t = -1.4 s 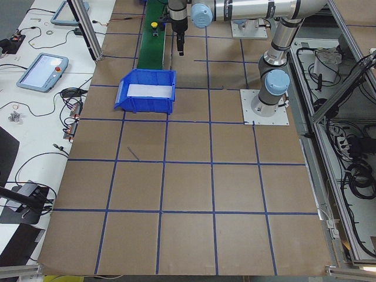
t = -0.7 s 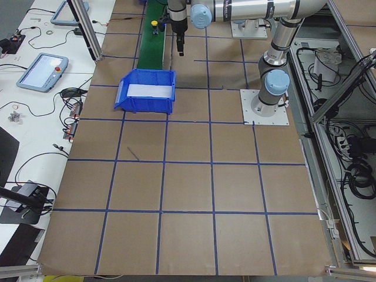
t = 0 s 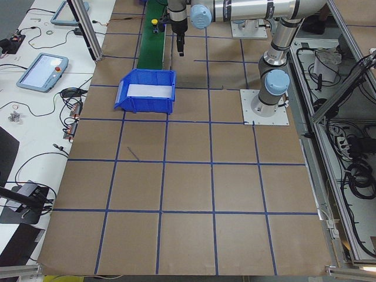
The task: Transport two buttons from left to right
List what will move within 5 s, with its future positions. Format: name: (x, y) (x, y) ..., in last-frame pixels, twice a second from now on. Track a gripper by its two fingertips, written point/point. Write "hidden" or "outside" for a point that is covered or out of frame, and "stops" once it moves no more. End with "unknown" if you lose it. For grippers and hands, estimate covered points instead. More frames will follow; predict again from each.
yellow-capped push button: (155, 26) (155, 25) (155, 24) (155, 23) (155, 21) (156, 20) (156, 19) (156, 18) (156, 17) stops
robot's right gripper: outside outside outside outside outside outside outside outside (158, 2)/outside (156, 8)/(158, 1) (157, 12)/(159, 5)

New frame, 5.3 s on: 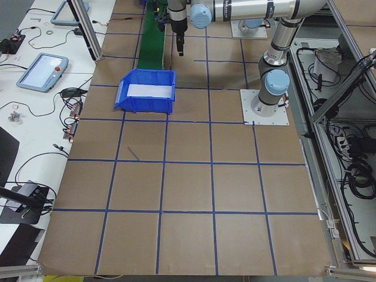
robot's right gripper: (158, 14)/(159, 7) (158, 14)/(159, 8) (157, 9)/(157, 6) outside outside outside outside outside outside outside outside

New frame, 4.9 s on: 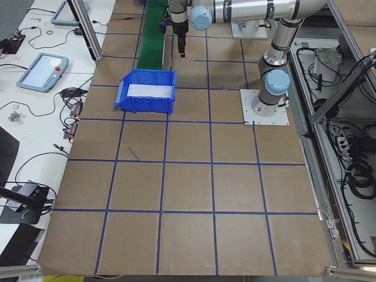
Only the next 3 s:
robot's left gripper: (183, 57)/(184, 46) (183, 57)/(184, 46) (183, 56)/(184, 44) (182, 47)/(184, 35) (183, 42)/(184, 31) stops

